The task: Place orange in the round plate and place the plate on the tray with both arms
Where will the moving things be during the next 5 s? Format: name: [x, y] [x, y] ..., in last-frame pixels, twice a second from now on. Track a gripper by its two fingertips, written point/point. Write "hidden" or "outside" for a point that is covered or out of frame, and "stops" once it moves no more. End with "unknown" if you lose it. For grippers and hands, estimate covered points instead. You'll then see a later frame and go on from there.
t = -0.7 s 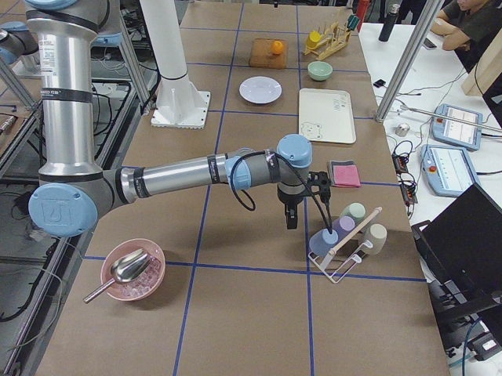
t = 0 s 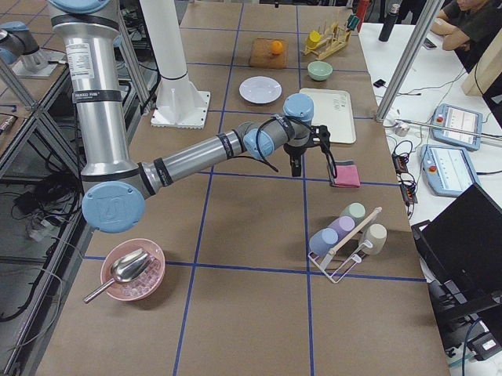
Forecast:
orange: [277, 48] [277, 48] [277, 48] [277, 48] [277, 48] [277, 48] [277, 48] [274, 54] [270, 65] [266, 75] [259, 84]
left gripper: [296, 176]/[296, 173] [277, 131]/[274, 128] [261, 96]/[257, 95] [256, 93]/[253, 94] [251, 89]/[248, 92] [251, 89]/[248, 92] [251, 89]/[248, 92] [253, 90]/[250, 93] [257, 91]/[255, 95] [261, 92]/[259, 96] [257, 94]/[255, 99]
right gripper: outside outside [280, 23]/[280, 20] [280, 34]/[279, 30] [279, 45]/[278, 40] [280, 49]/[278, 43] [280, 52]/[278, 46] [278, 59]/[276, 53] [274, 68]/[271, 63] [271, 77]/[266, 72] [270, 82]/[267, 77]

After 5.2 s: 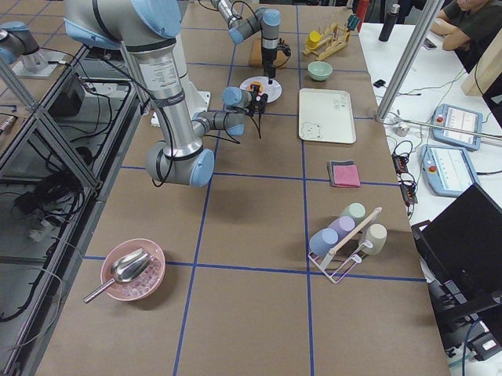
orange: [256, 87] [254, 86] [256, 86] [259, 84] [262, 82] [277, 74] [294, 82] [313, 93] [331, 104] stops
white round plate: [260, 89] [260, 89] [261, 89] [262, 88] [263, 87] [272, 79] [289, 85] [306, 95] [324, 106] [326, 109] [326, 110]
left gripper: [254, 96]/[253, 100] [252, 96]/[250, 100] [252, 95]/[251, 99] [253, 93]/[252, 97] [254, 92]/[253, 95] [263, 83]/[262, 86] [278, 88]/[277, 91] [296, 97]/[295, 100] [313, 105]/[312, 108] [313, 106]/[312, 111] [301, 112]/[298, 114]
right gripper: [271, 84]/[268, 78] [276, 79]/[273, 74] [277, 75]/[276, 70] [279, 70]/[277, 65] [281, 64]/[279, 61] [285, 51]/[283, 47] [287, 46]/[285, 42] [288, 42]/[287, 39] [289, 39]/[288, 36] stops

